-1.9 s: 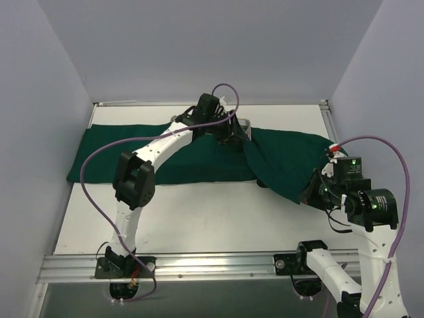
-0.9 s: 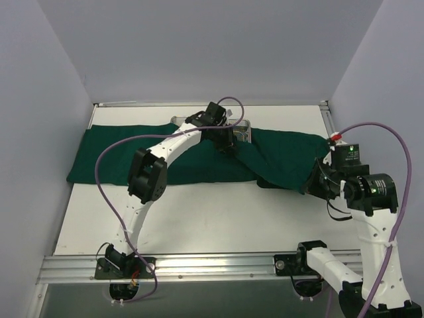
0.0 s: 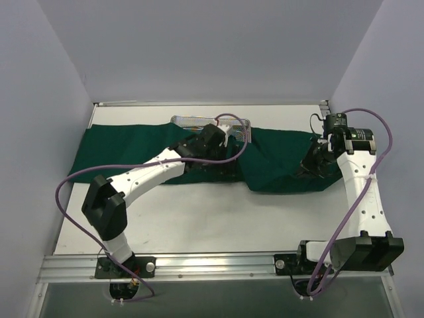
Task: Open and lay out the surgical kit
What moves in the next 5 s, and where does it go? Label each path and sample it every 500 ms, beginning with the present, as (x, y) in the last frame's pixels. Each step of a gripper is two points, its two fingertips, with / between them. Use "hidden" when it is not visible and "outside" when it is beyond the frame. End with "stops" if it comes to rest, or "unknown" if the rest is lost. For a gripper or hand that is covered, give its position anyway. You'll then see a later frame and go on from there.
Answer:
dark green surgical drape: (207, 158) (207, 158) (207, 158) (207, 157) (208, 158) (213, 165) (220, 173) stops
left gripper: (238, 172)/(231, 176) (232, 147)/(224, 153) (231, 133)/(219, 136) (233, 141)/(224, 143) (229, 153)/(226, 154) (218, 194)/(215, 196) (207, 202)/(201, 205) (167, 126)/(151, 134) (151, 125)/(140, 133) (138, 125)/(130, 132) (141, 126)/(133, 132)
right gripper: (297, 172)/(300, 175) (300, 168)/(303, 171) (300, 168)/(303, 171) (301, 167)/(304, 169) (303, 166)/(306, 168) (305, 170)/(308, 173) (303, 172)/(306, 174) (301, 165)/(304, 167) stops

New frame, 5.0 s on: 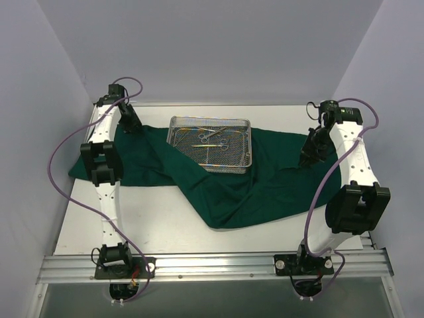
dark green surgical drape: (220, 172) (220, 172) (220, 172) (220, 172) (220, 172) (220, 172) (220, 172) (220, 172) (220, 172) (219, 173) (212, 175)
left gripper: (141, 126)/(133, 133) (141, 126)/(135, 131) (141, 124)/(136, 129) (141, 124)/(136, 129) (140, 129)/(135, 134) (140, 128)/(136, 133) (140, 127)/(136, 131) (139, 127)/(136, 131) (130, 146)/(127, 149) (123, 186)/(120, 189) (121, 210)/(117, 213)
right gripper: (299, 164)/(301, 166) (297, 165)/(300, 167) (297, 165)/(300, 167) (297, 164)/(300, 166) (297, 165)/(300, 167) (297, 165)/(299, 167) (297, 165)/(299, 167) (297, 160)/(299, 162) (298, 155)/(301, 157) (299, 166)/(301, 168) (301, 181)/(303, 183)

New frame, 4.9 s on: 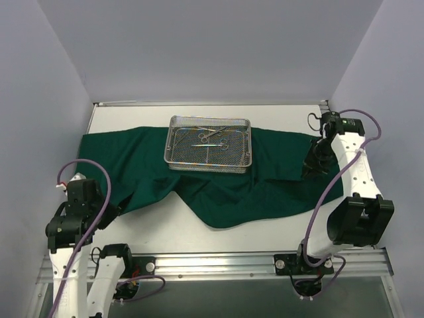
left gripper: (121, 209)/(118, 213) (120, 200)/(115, 206) (128, 158)/(121, 168) (141, 137)/(135, 142) (140, 144)/(135, 149) (143, 137)/(139, 141) (144, 133)/(139, 137) (134, 133)/(130, 136) (128, 133)/(123, 137) (129, 139)/(123, 143) (131, 149)/(125, 153)
right gripper: (301, 177)/(304, 179) (294, 183)/(302, 188) (284, 143)/(303, 153) (280, 140)/(287, 141) (282, 144)/(286, 146) (282, 130)/(286, 132) (284, 122)/(288, 124) (289, 120)/(292, 122) (288, 117)/(295, 120) (283, 122)/(292, 126) (277, 131)/(287, 135)

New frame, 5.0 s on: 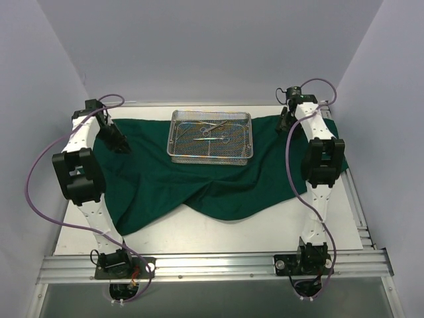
dark green surgical drape: (208, 168) (208, 168) (208, 168) (208, 168) (209, 169) (209, 170) (212, 171) (214, 173) (217, 175) (221, 179) (223, 183)
left gripper: (131, 149)/(125, 153) (131, 149)/(125, 153) (131, 149)/(125, 153) (131, 156)/(123, 160) (126, 161)/(115, 167) (129, 168)/(118, 173) (133, 172)/(123, 178) (137, 177)/(128, 184) (141, 181)/(133, 189) (136, 182)/(131, 187) (123, 178)/(119, 181)
right gripper: (277, 131)/(287, 135) (280, 138)/(290, 143) (280, 137)/(289, 142) (280, 137)/(289, 142) (298, 150)/(303, 154) (320, 164)/(325, 168) (331, 178)/(335, 182) (341, 192)/(345, 196) (351, 205)/(355, 209) (356, 189)/(362, 198) (295, 134)/(316, 148)

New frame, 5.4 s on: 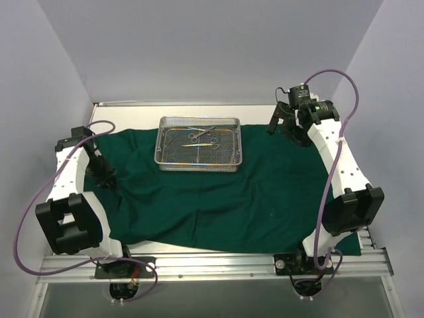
left gripper: (117, 184)/(113, 188) (119, 190)/(115, 194) (116, 188)/(111, 192) (115, 187)/(110, 191) (116, 188)/(112, 192) (118, 189)/(114, 193) (120, 190)/(115, 194) (120, 191)/(115, 195) (113, 192)/(109, 196) (95, 196)/(91, 200) (76, 204)/(73, 207)
right gripper: (268, 133)/(293, 145) (264, 135)/(290, 147) (261, 137)/(287, 148) (259, 139)/(285, 149) (259, 140)/(285, 150) (258, 141)/(284, 151) (258, 141)/(284, 151) (258, 142)/(284, 152) (253, 143)/(278, 151) (234, 147)/(259, 150) (222, 148)/(246, 148)

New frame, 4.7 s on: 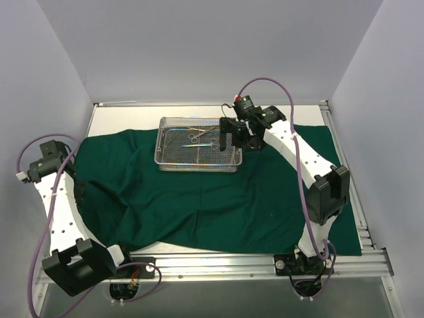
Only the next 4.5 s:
dark green surgical drape: (216, 189) (214, 190) (213, 190) (212, 191) (212, 190) (212, 185) (212, 176) stops
wire mesh tray with instruments: (199, 144) (199, 144) (199, 144) (199, 144) (199, 144) (201, 141) (208, 136) stops
left gripper: (83, 198)/(80, 202) (72, 205)/(69, 209) (77, 191)/(73, 198) (115, 144)/(109, 151) (126, 140)/(121, 145) (135, 134)/(131, 138) (138, 126)/(133, 130) (127, 130)/(122, 135) (126, 156)/(120, 160) (128, 182)/(123, 187)
right gripper: (222, 150)/(246, 150) (222, 146)/(246, 147) (226, 142)/(250, 146) (275, 133)/(283, 136) (271, 131)/(277, 133) (271, 126)/(276, 128) (282, 116)/(287, 119) (288, 112)/(295, 116) (290, 132)/(298, 135) (263, 177)/(270, 178)

